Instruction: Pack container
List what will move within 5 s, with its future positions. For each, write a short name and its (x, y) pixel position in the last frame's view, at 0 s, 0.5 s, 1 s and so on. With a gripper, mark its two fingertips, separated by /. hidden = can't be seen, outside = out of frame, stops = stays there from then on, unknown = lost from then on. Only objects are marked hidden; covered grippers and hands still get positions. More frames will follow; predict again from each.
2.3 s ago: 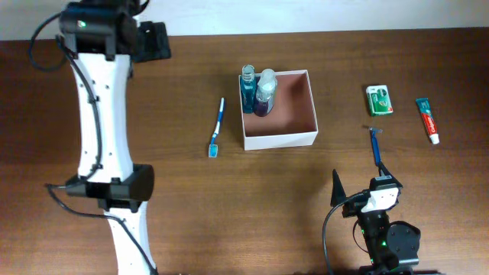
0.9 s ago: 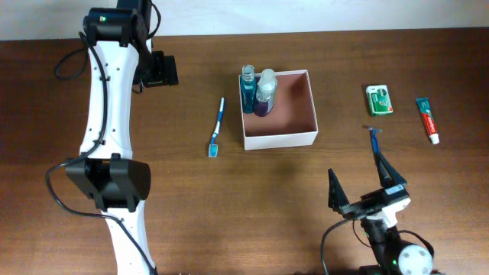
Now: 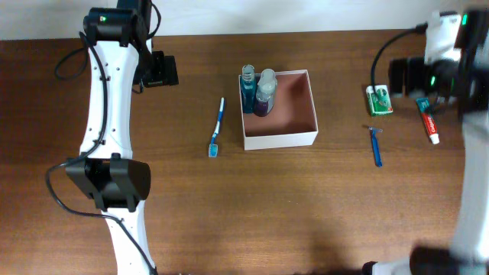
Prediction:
green soap box: (379, 100) (379, 100) (379, 100) (379, 100) (379, 100) (379, 100) (376, 102) (376, 103) (377, 104) (353, 96) (330, 88)
robot's right gripper: (390, 72)/(438, 67) (373, 74)/(411, 73) (361, 95)/(394, 94) (366, 97)/(399, 96) (367, 101)/(398, 100) (362, 103)/(392, 101) (363, 100)/(380, 98) (361, 109)/(385, 105) (369, 109)/(379, 108) (360, 102)/(370, 104) (332, 83)/(342, 85)

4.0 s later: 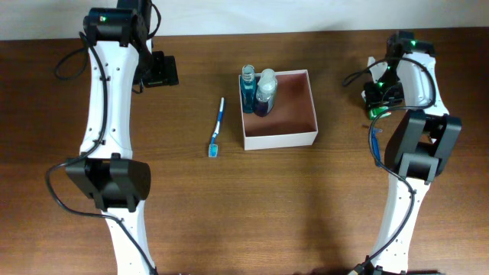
green soap box: (377, 104) (353, 96) (330, 88) (309, 84) (302, 95) (299, 106) (293, 113) (293, 115) stops
robot's right gripper: (369, 109)/(379, 108) (360, 102)/(370, 104) (332, 83)/(342, 85) (299, 88)/(310, 87) (294, 98)/(306, 97) (292, 109)/(303, 109) (286, 109)/(307, 108) (291, 89)/(315, 88) (341, 91)/(341, 91) (324, 112)/(324, 112) (315, 112)/(315, 112)

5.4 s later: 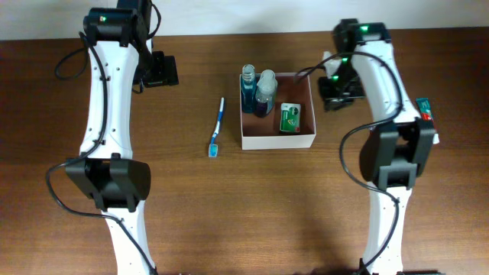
red and teal toothpaste tube: (428, 120) (428, 120) (428, 120) (428, 120) (428, 120) (428, 120) (424, 119) (415, 117) (380, 112) (340, 127) (340, 127)
robot's right gripper: (329, 110)/(335, 110) (378, 106)/(411, 111) (411, 99)/(447, 102) (415, 111)/(450, 111) (411, 126)/(443, 124) (411, 127)/(438, 126) (417, 126)/(427, 126) (421, 121)/(423, 122) (388, 94)/(391, 95) (352, 86)/(357, 87) (348, 111)/(357, 113)

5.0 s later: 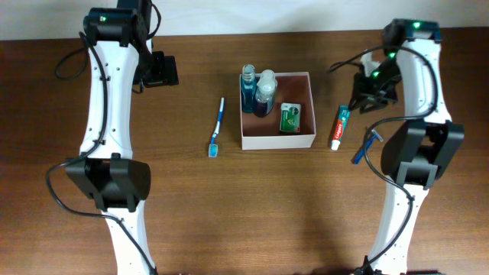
red and teal toothpaste tube: (340, 127) (340, 127) (340, 127) (340, 127) (343, 126) (356, 119) (331, 104) (304, 99) (298, 112) stops
robot's right gripper: (348, 111)/(357, 113) (328, 107)/(359, 116) (334, 120)/(364, 132) (323, 123)/(350, 133) (339, 127)/(344, 129) (354, 125)/(355, 125) (327, 96)/(327, 97) (301, 94)/(303, 94) (295, 96)/(307, 96) (316, 97)/(337, 97) (343, 107)/(381, 109)

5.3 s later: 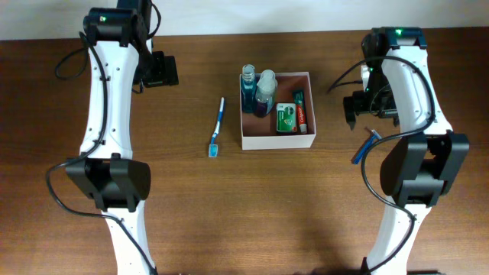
robot's right gripper: (353, 128)/(391, 126) (337, 109)/(371, 121) (354, 120)/(387, 139) (371, 134)/(400, 158) (358, 128)/(382, 154) (355, 133)/(380, 158) (349, 137)/(375, 159) (348, 139)/(375, 160) (347, 140)/(374, 160) (353, 143)/(368, 155) (361, 149)/(362, 149)

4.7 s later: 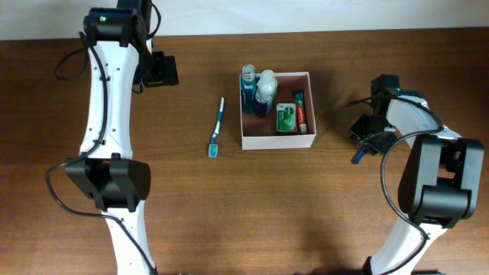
blue razor: (366, 147) (363, 147) (344, 130) (321, 110) (304, 102) (298, 115) stops
robot's left gripper: (131, 91)/(171, 84) (131, 91)/(171, 84) (131, 91)/(171, 84) (131, 91)/(171, 84) (132, 91)/(171, 84) (132, 91)/(171, 84) (131, 91)/(171, 84) (131, 91)/(171, 84) (131, 91)/(171, 84) (132, 89)/(171, 83) (148, 90)/(185, 82)
robot's right gripper: (357, 145)/(365, 152) (361, 149)/(361, 149) (356, 100)/(356, 100) (312, 88)/(313, 88) (301, 102)/(303, 102) (288, 105)/(317, 102) (329, 104)/(365, 104) (366, 111)/(405, 116) (408, 116)/(447, 129) (412, 112)/(450, 126) (412, 112)/(450, 126)

